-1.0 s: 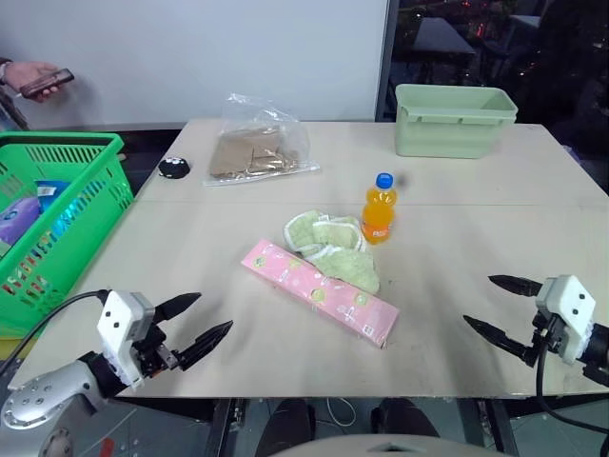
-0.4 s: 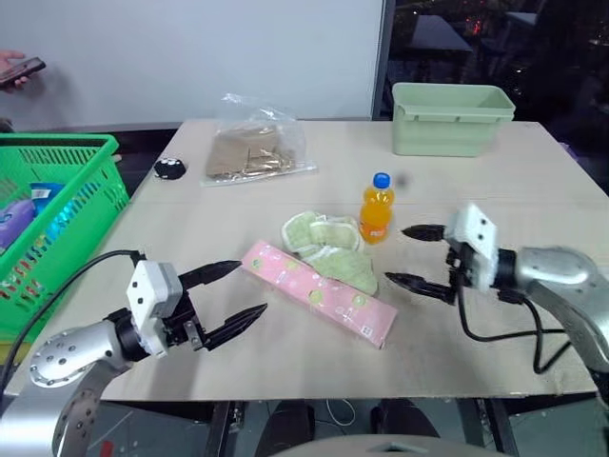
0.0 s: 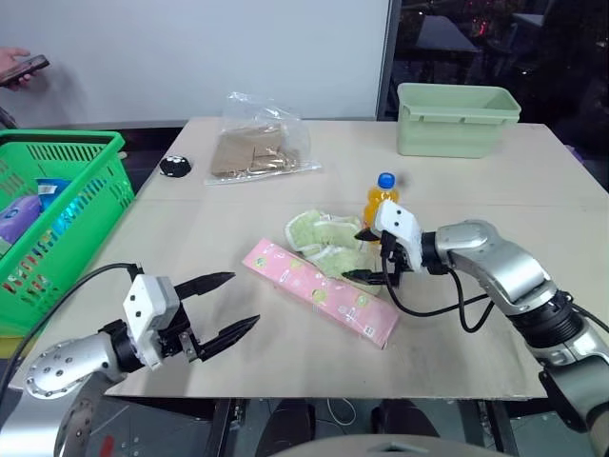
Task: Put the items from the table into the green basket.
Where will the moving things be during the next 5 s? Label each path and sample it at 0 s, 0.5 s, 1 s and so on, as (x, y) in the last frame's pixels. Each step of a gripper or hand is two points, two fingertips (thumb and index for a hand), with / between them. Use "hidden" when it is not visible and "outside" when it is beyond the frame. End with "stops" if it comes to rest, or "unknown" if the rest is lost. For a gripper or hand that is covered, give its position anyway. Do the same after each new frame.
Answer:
light green towel: (335, 248) (335, 246) (372, 243) (451, 241) (530, 238) (542, 251) (531, 254) (510, 241) (512, 240) (529, 246) (561, 273)
long pink box: (321, 292) (323, 292) (322, 292) (320, 293) (317, 293) (318, 294) (315, 295) (304, 301) (262, 281) (202, 245) (29, 172)
orange soda bottle: (381, 209) (383, 209) (383, 209) (377, 209) (371, 209) (371, 209) (366, 208) (347, 208) (346, 209) (359, 210) (388, 211)
left gripper: (236, 274)/(261, 316) (236, 273)/(261, 316) (248, 262)/(273, 306) (277, 239)/(299, 286) (305, 216)/(325, 265) (317, 217)/(336, 266) (310, 240)/(316, 289) (307, 274)/(296, 319) (264, 265)/(266, 299) (213, 238)/(234, 257) outside
right gripper: (354, 236)/(341, 274) (344, 248)/(339, 273) (380, 252)/(379, 260) (453, 244)/(452, 252) (526, 236)/(525, 244) (550, 232)/(532, 253) (498, 231)/(467, 274) (438, 276)/(423, 334) (400, 257)/(388, 315) (357, 216)/(343, 270) (269, 163)/(245, 217)
human hand: (29, 52)/(29, 77) (35, 51)/(36, 74) (32, 54)/(33, 76) (20, 60)/(22, 82) (8, 67)/(11, 89) (22, 61)/(28, 81) (10, 61)/(12, 84) outside outside outside (69, 39)/(70, 62)

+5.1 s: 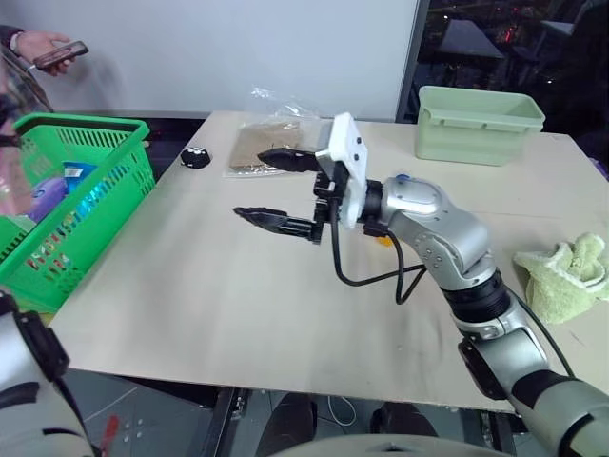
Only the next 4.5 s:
light green towel: (565, 277) (564, 278) (569, 274) (538, 255) (520, 243) (510, 241) (536, 259) (562, 277) (577, 292) (574, 288)
long pink box: (6, 162) hidden (40, 209) (8, 230) hidden hidden hidden (55, 200) (72, 190) (65, 192)
orange soda bottle: (392, 211) (391, 213) (392, 211) (368, 208) (355, 208) (350, 208) (205, 166) (61, 123) (1, 136) hidden
left gripper: outside (52, 160)/(70, 180) (183, 131)/(218, 154) (313, 208)/(336, 233) (337, 205)/(358, 230) (347, 202)/(365, 226) (203, 159)/(222, 183) (59, 116)/(78, 141) (3, 133)/(30, 132) (9, 152)/(57, 134)
right gripper: (257, 156)/(232, 209) (281, 158)/(257, 209) (337, 169)/(315, 214) (414, 197)/(386, 236) (447, 219)/(415, 254) (454, 227)/(421, 261) (377, 198)/(349, 240) (301, 169)/(278, 220) (266, 166)/(246, 221) (272, 164)/(250, 217)
human hand: (69, 39)/(70, 62) (67, 34)/(68, 57) (68, 37)/(68, 60) (22, 50)/(24, 76) outside outside outside (95, 30)/(94, 50) (112, 27)/(110, 48) (100, 29)/(99, 49)

